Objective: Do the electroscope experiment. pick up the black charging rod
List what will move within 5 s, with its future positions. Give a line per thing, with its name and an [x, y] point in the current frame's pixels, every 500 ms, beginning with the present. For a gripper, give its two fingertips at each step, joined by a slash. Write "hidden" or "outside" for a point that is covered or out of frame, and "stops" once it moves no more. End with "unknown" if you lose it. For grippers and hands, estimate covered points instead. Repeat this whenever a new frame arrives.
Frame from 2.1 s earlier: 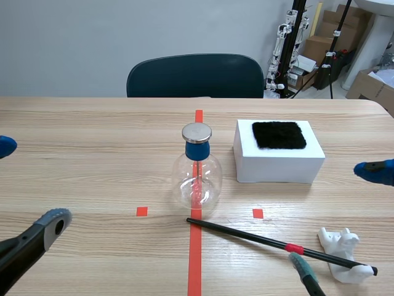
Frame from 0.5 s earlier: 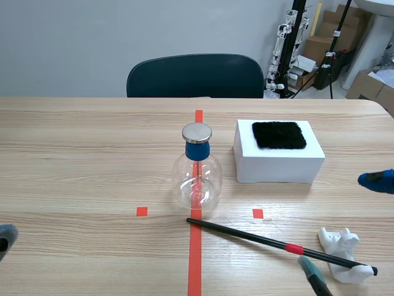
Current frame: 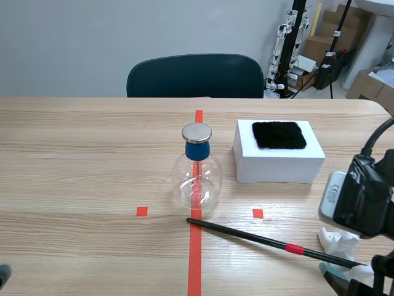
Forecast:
robot's left gripper: outside/[5, 268] outside outside/[8, 285] outside/[18, 284] [5, 232]/[26, 293] [11, 233]/[36, 293] stops
robot's right gripper: [326, 265]/[348, 194] [329, 278]/[333, 204] [321, 288]/[321, 223] [290, 287]/[291, 227] [284, 293]/[290, 236] [285, 275]/[297, 225] [286, 270]/[298, 221] [283, 269]/[296, 220] [283, 269]/[296, 220] [286, 261]/[295, 226] [293, 251]/[298, 232]

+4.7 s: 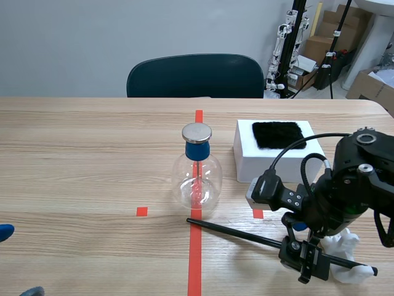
black charging rod with red band: [282, 245] [281, 240] [278, 237] [278, 238] [278, 239] [280, 241] [282, 243] [289, 240] [305, 228] [329, 205] [310, 176]
robot's right gripper: [287, 259]/[295, 227] [294, 248]/[297, 235] [290, 245]/[292, 235] [286, 246]/[288, 236] [285, 243]/[286, 238] [288, 244]/[289, 239] [290, 248]/[291, 242] [299, 248]/[299, 241] [317, 242]/[315, 234] [334, 209]/[332, 200] [320, 179]/[325, 169]

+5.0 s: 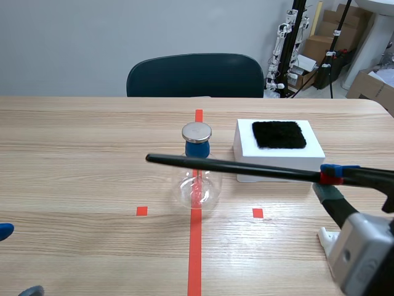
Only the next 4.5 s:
black charging rod with red band: [310, 176] [314, 156] [318, 137] [319, 174] [315, 222] [313, 235] [314, 234] [315, 233] stops
robot's right gripper: [320, 179]/[325, 169] [315, 174]/[320, 164] [325, 114]/[332, 105] [340, 175]/[346, 166] [328, 237]/[333, 227] [329, 237]/[334, 227] [329, 237]/[334, 227] [331, 236]/[336, 226] stops

